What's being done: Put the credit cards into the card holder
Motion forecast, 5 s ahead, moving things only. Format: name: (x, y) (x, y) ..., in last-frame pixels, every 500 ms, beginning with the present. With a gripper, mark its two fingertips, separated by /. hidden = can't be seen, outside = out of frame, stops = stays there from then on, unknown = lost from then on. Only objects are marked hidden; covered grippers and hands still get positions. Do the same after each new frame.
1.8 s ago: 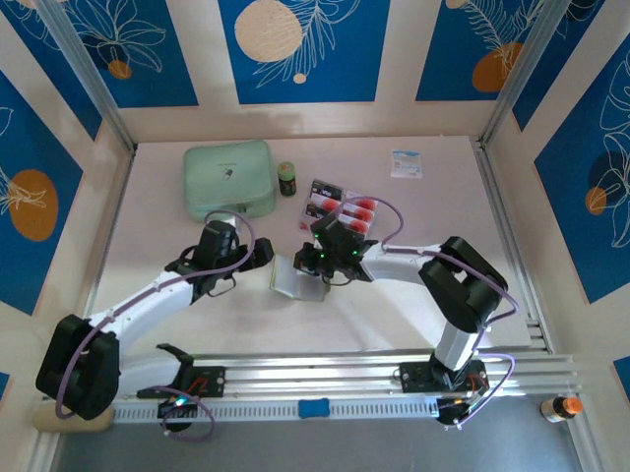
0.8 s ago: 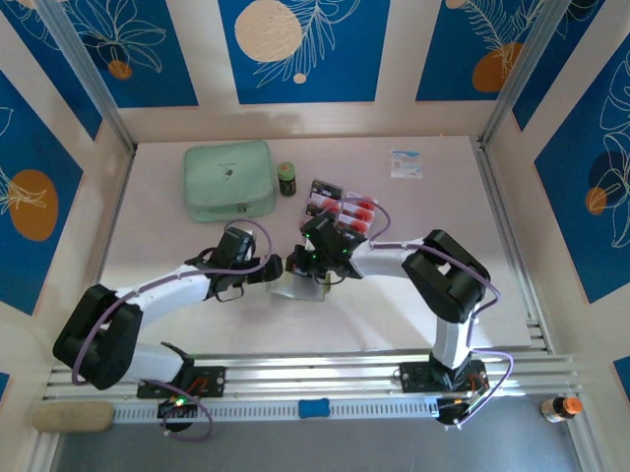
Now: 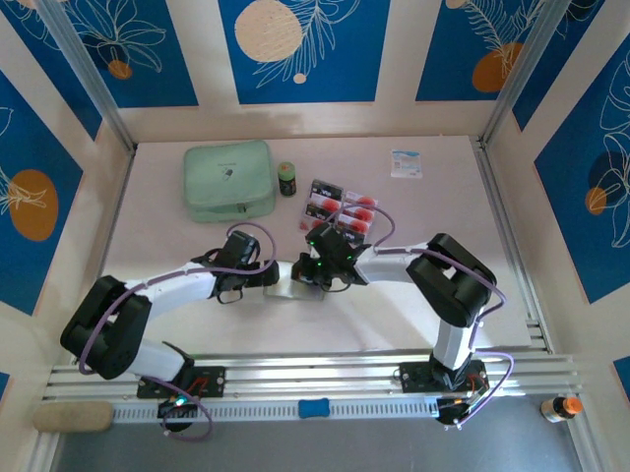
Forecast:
black credit card: (349, 235) (349, 235) (349, 235) (349, 235) (349, 235) (349, 235) (349, 235) (349, 235) (348, 236) (337, 232) (332, 235)
white credit card with red circle: (316, 226) (316, 226) (316, 226) (316, 226) (316, 226) (316, 226) (316, 226) (316, 226) (316, 226) (319, 217) (324, 212)
robot's left gripper: (239, 276)/(272, 273) (242, 270)/(274, 267) (242, 275)/(275, 275) (241, 274)/(273, 274) (240, 274)/(273, 274) (240, 274)/(273, 274) (240, 274)/(272, 275) (240, 274)/(273, 274) (240, 274)/(273, 274) (240, 274)/(272, 274) (243, 263)/(277, 264)
robot's right gripper: (295, 276)/(295, 276) (289, 277)/(289, 277) (298, 274)/(298, 274) (318, 280)/(318, 280) (322, 259)/(330, 262) (321, 214)/(338, 211) (338, 229)/(351, 223) (345, 232)/(353, 227) (344, 234)/(349, 231) (344, 228)/(344, 228) (336, 218)/(336, 218)

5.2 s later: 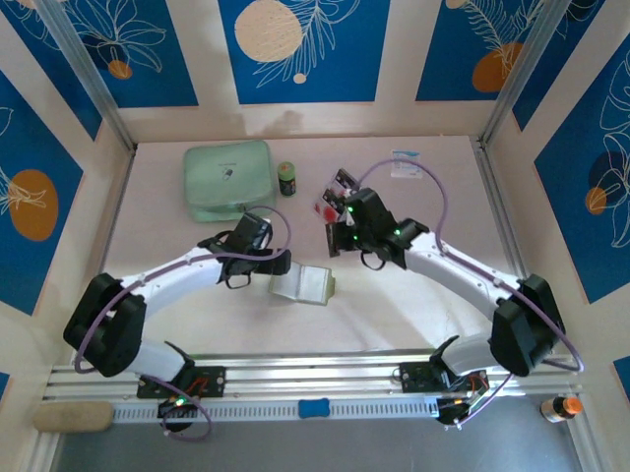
black credit card: (333, 240) (322, 269) (306, 273) (304, 274) (301, 276) (301, 279) (299, 281) (298, 282) (298, 283) (294, 283) (291, 281)
robot's left gripper: (250, 258)/(283, 261) (254, 267)/(287, 277) (244, 273)/(277, 282) (243, 274)/(276, 282) (243, 275)/(276, 282) (242, 271)/(275, 278) (241, 270)/(275, 277) (241, 270)/(274, 277) (238, 273)/(271, 279) stops
robot's right gripper: (338, 233)/(338, 233) (327, 266)/(327, 266) (314, 266)/(314, 266) (312, 265)/(312, 265) (310, 268)/(310, 268) (311, 275)/(311, 275) (311, 277)/(311, 277) (309, 278)/(309, 278) (309, 279)/(309, 279) (305, 278)/(305, 278) (296, 275)/(306, 278)

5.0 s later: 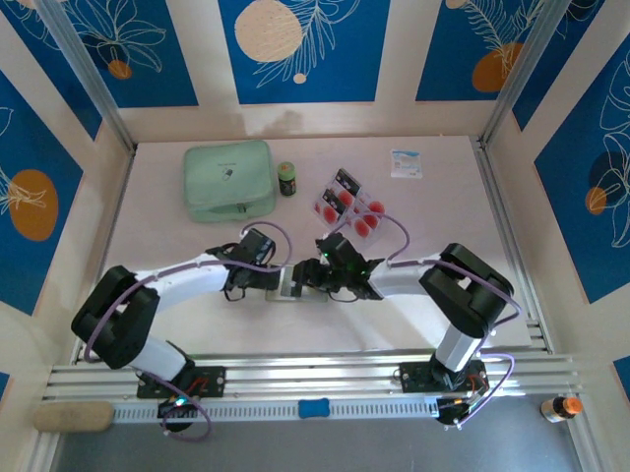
robot's left gripper: (236, 272)/(270, 277) (233, 270)/(266, 271) (232, 274)/(265, 276) (230, 272)/(264, 272) (228, 277)/(261, 278) (228, 277)/(261, 278) (228, 277)/(262, 277) (232, 258)/(265, 257) (254, 246)/(287, 245) (268, 262)/(300, 264) (265, 271)/(298, 274)
robot's right gripper: (295, 275)/(306, 278) (299, 271)/(302, 272) (291, 279)/(291, 279) (290, 274)/(290, 274) (297, 278)/(297, 278) (294, 282)/(294, 282) (292, 282)/(292, 282) (296, 276)/(296, 276) (317, 268)/(320, 268) (319, 269)/(319, 269) (311, 273)/(311, 273)

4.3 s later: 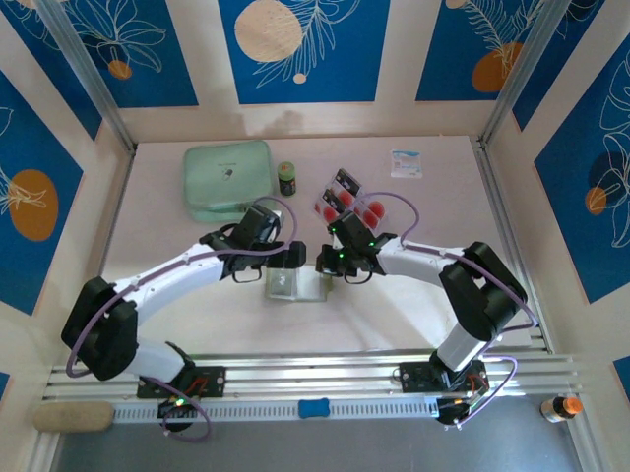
robot's left gripper: (267, 254)/(300, 255) (266, 268)/(299, 270) (265, 273)/(297, 277) (262, 276)/(295, 280) (262, 276)/(294, 281) (262, 276)/(294, 281) (262, 276)/(294, 280) (254, 272)/(287, 276) (235, 272)/(267, 271) (233, 274)/(265, 272) (240, 276)/(271, 275)
robot's right gripper: (320, 267)/(320, 267) (317, 273)/(317, 273) (309, 273)/(309, 273) (309, 273)/(309, 273) (307, 267)/(315, 269) (306, 268)/(317, 271) (304, 269)/(313, 272) (289, 261)/(306, 266) (265, 255)/(284, 260) (261, 264)/(279, 268) (259, 265)/(277, 269)

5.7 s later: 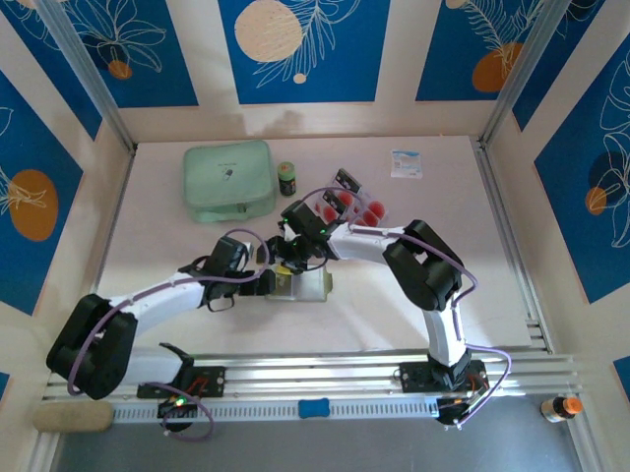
robot's left gripper: (238, 283)/(269, 282) (238, 282)/(269, 282) (240, 281)/(272, 280) (254, 264)/(287, 265) (253, 269)/(287, 270) stops
robot's right gripper: (261, 262)/(278, 268) (272, 243)/(288, 251) (306, 227)/(322, 233) (320, 214)/(336, 218) (326, 203)/(335, 202) (324, 206)/(331, 203) (327, 209)/(334, 206) (327, 209)/(333, 206) (326, 207)/(330, 205) stops

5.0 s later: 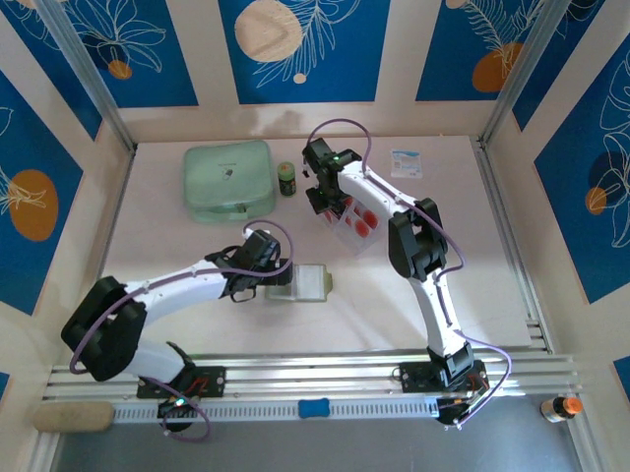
white credit card with red circle: (325, 211) (320, 211) (314, 241) (309, 264) (305, 263) (301, 265) (298, 269) (297, 273) (296, 277) (295, 281) (295, 284)
robot's left gripper: (250, 269)/(284, 270) (254, 254)/(289, 257) (256, 253)/(289, 261) (252, 260)/(285, 270) (243, 265)/(276, 274) (238, 271)/(271, 279) stops
robot's right gripper: (325, 206)/(325, 206) (323, 192)/(323, 192) (323, 239)/(323, 239) (317, 262)/(317, 262) (314, 258)/(314, 258) (309, 262)/(309, 262) (306, 266)/(306, 266) (306, 269)/(306, 269) (307, 273)/(307, 273) (306, 279)/(306, 279) (308, 281)/(308, 281)

